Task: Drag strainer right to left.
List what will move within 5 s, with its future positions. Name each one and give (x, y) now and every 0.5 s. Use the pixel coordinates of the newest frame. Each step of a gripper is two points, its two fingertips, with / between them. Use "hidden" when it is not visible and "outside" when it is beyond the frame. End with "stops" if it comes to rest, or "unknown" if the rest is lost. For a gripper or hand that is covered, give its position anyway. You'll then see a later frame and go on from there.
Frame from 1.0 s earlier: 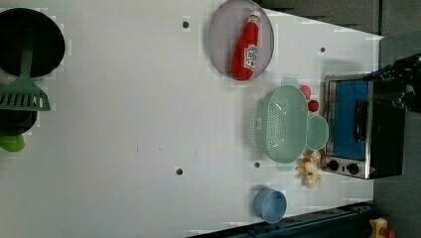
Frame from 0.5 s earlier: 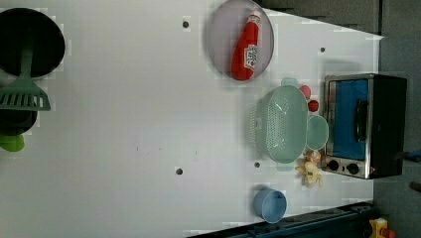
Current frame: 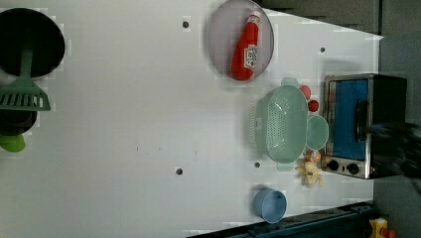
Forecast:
green oval strainer: (282, 124) (282, 124) (282, 124) (280, 123) (272, 122) (259, 120) (248, 119) (230, 119) (210, 121) (190, 123) (181, 122)
black robot gripper: (366, 129)/(380, 162) (293, 127)/(302, 154) (271, 109)/(276, 136) (267, 111)/(269, 137) (259, 113)/(260, 141) (245, 111)/(246, 140) (232, 106)/(232, 135) (211, 107)/(211, 136) (187, 109)/(189, 139) (164, 111)/(166, 142) (154, 109)/(156, 142)

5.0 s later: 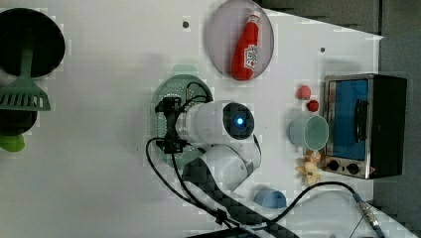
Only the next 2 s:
green oval strainer: (182, 122) (172, 122) (164, 122) stops
black robot gripper: (155, 109)/(157, 142) (143, 109)/(145, 141) (136, 110)/(139, 143) (164, 112)/(173, 147) (212, 97)/(228, 133)

